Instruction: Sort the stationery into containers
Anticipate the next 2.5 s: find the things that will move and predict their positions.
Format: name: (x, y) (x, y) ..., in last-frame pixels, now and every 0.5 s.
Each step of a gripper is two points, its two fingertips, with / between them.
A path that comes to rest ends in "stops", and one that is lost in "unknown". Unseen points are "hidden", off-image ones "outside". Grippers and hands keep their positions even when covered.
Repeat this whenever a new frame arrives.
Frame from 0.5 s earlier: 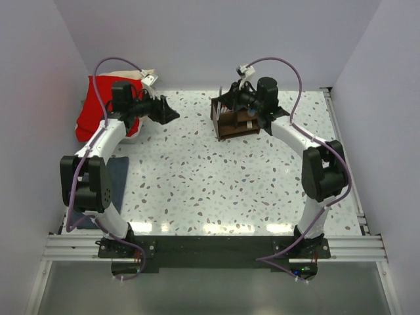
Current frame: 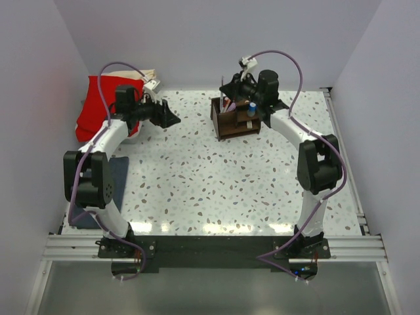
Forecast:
robot's left gripper: (171, 113)/(180, 119) (171, 113)/(181, 119) (171, 116)/(181, 122) (172, 120)/(181, 126) (163, 108)/(178, 116) (157, 101)/(175, 110)
robot's right gripper: (221, 88)/(222, 88) (219, 89)/(221, 88) (219, 95)/(221, 94) (220, 100)/(226, 97) (243, 93)/(264, 88) (272, 112)/(297, 109)

